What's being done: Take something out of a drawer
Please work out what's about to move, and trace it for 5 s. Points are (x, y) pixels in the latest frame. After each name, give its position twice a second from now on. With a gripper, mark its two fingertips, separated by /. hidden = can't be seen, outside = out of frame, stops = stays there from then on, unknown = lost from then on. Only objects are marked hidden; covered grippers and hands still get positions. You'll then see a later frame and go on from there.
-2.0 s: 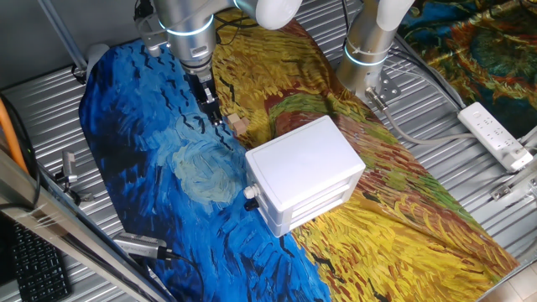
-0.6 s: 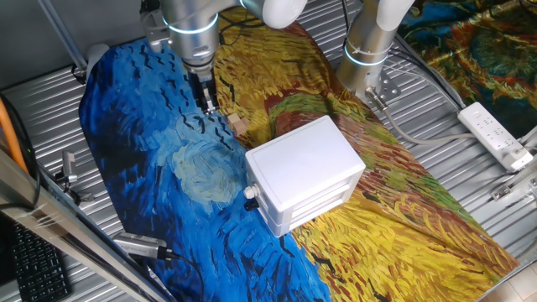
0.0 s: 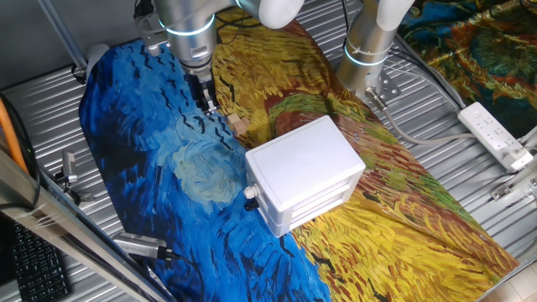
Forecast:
gripper: (207, 113)/(207, 113) (210, 113)/(210, 113) (216, 133)/(216, 133) (226, 150)/(226, 150) (233, 155)/(233, 155) (232, 155)/(232, 155) (232, 155)/(232, 155) (238, 162)/(238, 162) (241, 171)/(241, 171) (245, 182)/(245, 182) (247, 184)/(247, 184)

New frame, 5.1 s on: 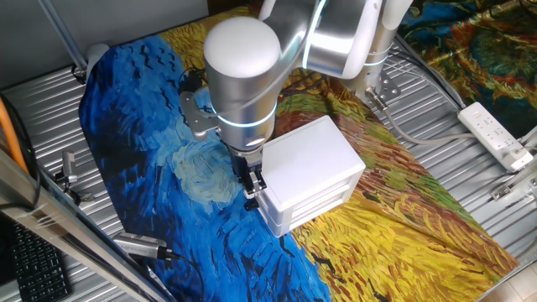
gripper: (247, 186)/(247, 186) (247, 186)/(247, 186) (250, 195)/(244, 182) stops

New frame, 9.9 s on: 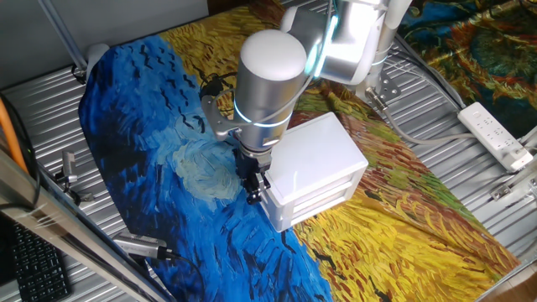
gripper: (249, 192)/(245, 185) (248, 194)/(245, 186) (248, 194)/(244, 186) (249, 194)/(245, 186) (249, 193)/(245, 186) (249, 193)/(245, 186) (248, 194)/(244, 186) (246, 197)/(242, 189) (245, 199)/(241, 191) (244, 200)/(240, 192) (241, 202)/(236, 194)

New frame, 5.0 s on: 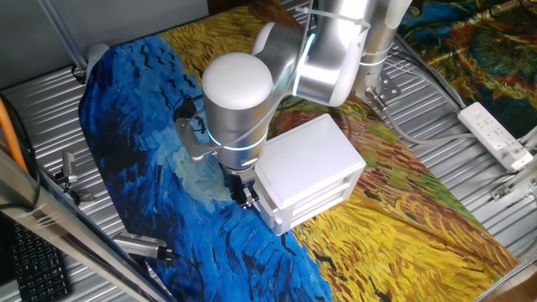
white plastic drawer: (298, 173) (294, 175) (288, 178) (281, 181) (275, 183) (272, 185) (268, 186) (265, 187) (263, 188) stops
white plastic drawer cabinet: (304, 174) (304, 174) (304, 174) (303, 175) (301, 175) (300, 175) (297, 176) stops
gripper: (241, 202)/(236, 194) (237, 204)/(233, 196) (233, 206)/(229, 199) (228, 208)/(224, 200) (221, 210)/(217, 203) (217, 212)/(213, 204) (214, 211)/(210, 203) (211, 213)/(207, 205) (209, 214)/(205, 207) (207, 215)/(203, 207) (205, 218)/(201, 210)

